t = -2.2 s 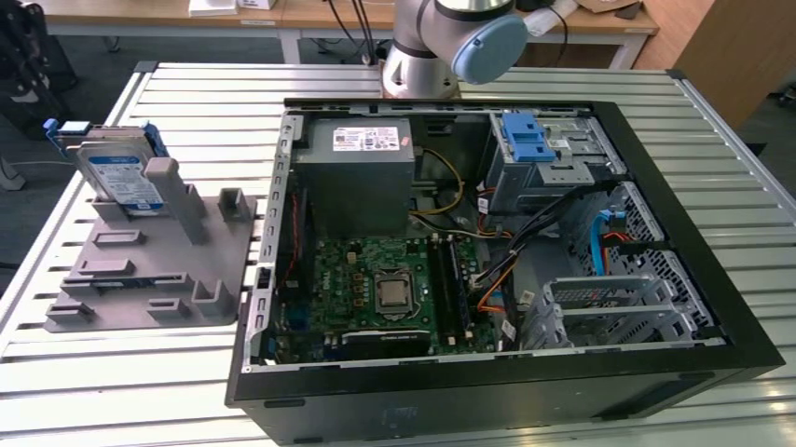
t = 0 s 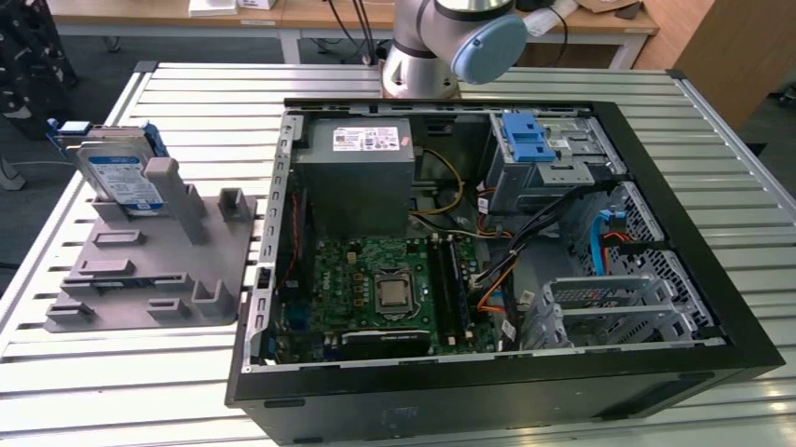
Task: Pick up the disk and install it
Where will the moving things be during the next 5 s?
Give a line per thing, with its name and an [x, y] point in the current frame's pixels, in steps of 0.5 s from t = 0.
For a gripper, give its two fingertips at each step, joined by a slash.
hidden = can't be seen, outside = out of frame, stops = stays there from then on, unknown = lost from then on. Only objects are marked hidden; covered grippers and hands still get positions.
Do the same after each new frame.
gripper: [64, 111]/[47, 132] [72, 111]/[52, 136] [77, 114]/[58, 139] [81, 116]/[61, 143] [85, 119]/[64, 148] [87, 124]/[67, 153] [90, 130]/[71, 159] [93, 135]/[75, 163] [94, 140]/[78, 164] [96, 142]/[81, 166] [99, 145]/[84, 168]

